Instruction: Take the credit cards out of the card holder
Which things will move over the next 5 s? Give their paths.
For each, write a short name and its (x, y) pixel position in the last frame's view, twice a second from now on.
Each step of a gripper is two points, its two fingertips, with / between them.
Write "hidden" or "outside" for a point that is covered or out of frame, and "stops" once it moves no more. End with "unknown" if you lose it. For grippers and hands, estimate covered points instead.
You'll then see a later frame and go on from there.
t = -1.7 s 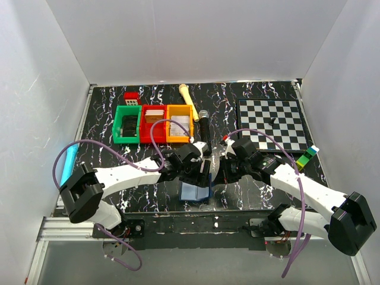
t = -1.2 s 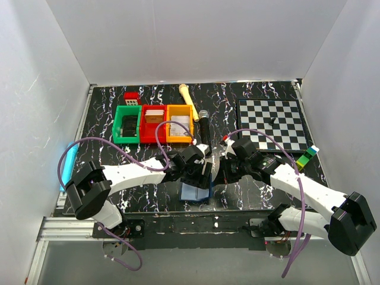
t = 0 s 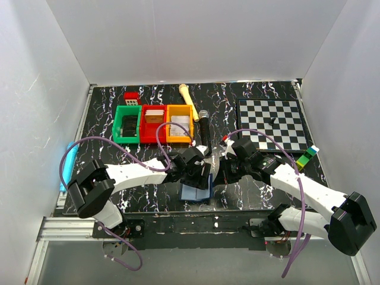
robot's left gripper: (197, 184)/(207, 187) (192, 186)/(203, 189) (179, 179)/(191, 182) (193, 178)/(203, 181) (199, 185)/(210, 190) (200, 186)/(209, 189) (198, 183)/(209, 187) (195, 182)/(206, 186) (196, 184)/(207, 188) stops

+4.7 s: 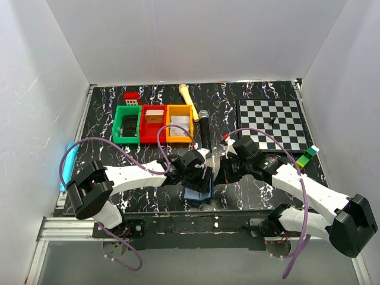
blue card holder: (199, 189) (199, 189) (201, 188) (206, 188) stops
robot's left gripper: (198, 187)/(209, 191) (192, 183)/(204, 188) (191, 176)/(202, 181) (200, 181)/(205, 183) (198, 188)/(201, 188) (196, 190)/(199, 190) (193, 185)/(197, 186) (193, 188)/(196, 189) stops
robot's right gripper: (215, 181)/(216, 181) (215, 181)/(216, 181) (218, 182)/(226, 180) (211, 172)/(214, 171) (208, 185)/(210, 185) (210, 189)/(213, 190) (212, 187)/(216, 187) (203, 182)/(210, 184) (201, 182)/(208, 184) stops

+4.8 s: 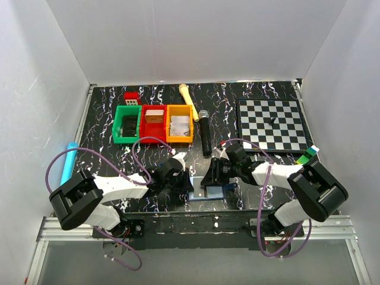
blue card holder: (207, 188) (207, 189) (207, 190) (208, 189) (208, 188) (209, 189) (209, 189) (209, 188) (214, 188) stops
black credit card: (199, 188) (199, 188) (199, 188) (200, 188) (200, 188) (201, 188) (202, 188) (203, 187) (207, 188) stops
robot's left gripper: (193, 189)/(194, 189) (193, 189)/(193, 189) (193, 189)/(193, 189) (193, 189)/(193, 189) (195, 189)/(195, 189) (195, 189)/(195, 189) (195, 189)/(195, 189) (195, 189)/(195, 189) (201, 190)/(201, 190) stops

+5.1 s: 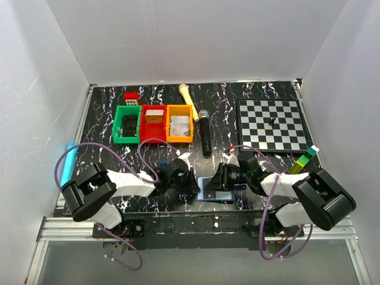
blue card holder: (215, 189) (215, 190) (215, 190) (215, 190) (215, 189) (215, 189) (215, 189) (215, 188) (212, 188) (207, 189) (207, 189)
black credit card: (209, 188) (210, 188) (211, 188) (211, 188) (213, 187) (214, 187) (215, 186) (216, 185) (219, 181) (213, 182) (201, 192)
robot's left gripper: (200, 190)/(200, 190) (199, 191)/(199, 191) (199, 191)/(199, 191) (199, 191)/(199, 191) (199, 191)/(199, 191) (199, 191)/(199, 191) (199, 191)/(199, 191) (199, 191)/(199, 191) (197, 191)/(198, 191) (189, 172)/(201, 175) (187, 170)/(195, 183)
robot's right gripper: (205, 187)/(208, 188) (207, 188)/(210, 189) (209, 188)/(212, 189) (211, 187)/(214, 188) (213, 186)/(214, 187) (214, 185)/(216, 186) (215, 185)/(216, 185) (217, 185)/(217, 185) (220, 180)/(220, 180) (221, 172)/(221, 172) (203, 190)/(203, 190)

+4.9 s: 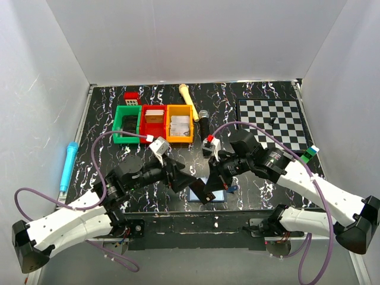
black credit card: (202, 191) (198, 193) (198, 194) (188, 177) (184, 171) (184, 169) (191, 178) (196, 185) stops
robot's left gripper: (186, 167)/(196, 178) (192, 181)/(196, 194) (195, 192)/(195, 192) (183, 175)/(183, 175) (181, 170)/(181, 170) (182, 170)/(182, 170) (171, 145)/(178, 160) (186, 164)/(187, 173) (193, 176)/(193, 180) stops
robot's right gripper: (204, 190)/(204, 190) (199, 192)/(199, 192) (198, 194)/(199, 192) (203, 180)/(207, 170) (197, 171)/(199, 165) (193, 171)/(193, 170) (200, 176)/(200, 176) (204, 186)/(204, 186) stops

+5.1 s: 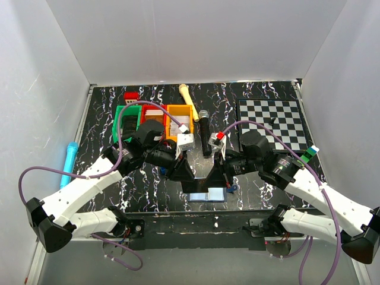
black credit card: (195, 186) (193, 182) (177, 158) (161, 143) hidden hidden hidden (155, 135) (153, 154) (152, 160) (151, 162)
robot's left gripper: (194, 179)/(194, 180) (194, 178)/(194, 178) (176, 156)/(176, 156) (159, 146)/(159, 146) (140, 120)/(140, 120) (119, 110)/(119, 110) (147, 102)/(147, 102) (152, 138)/(152, 138) (148, 156)/(148, 156) (148, 159)/(148, 159) (148, 160)/(148, 160)
robot's right gripper: (202, 185)/(202, 185) (200, 189)/(204, 179) (208, 186)/(213, 174) (207, 188)/(213, 176) (211, 197)/(216, 186) (213, 198)/(218, 188) (202, 171)/(214, 164) (204, 143)/(221, 143) (190, 123)/(206, 123) (188, 126)/(202, 126) (188, 130)/(198, 130)

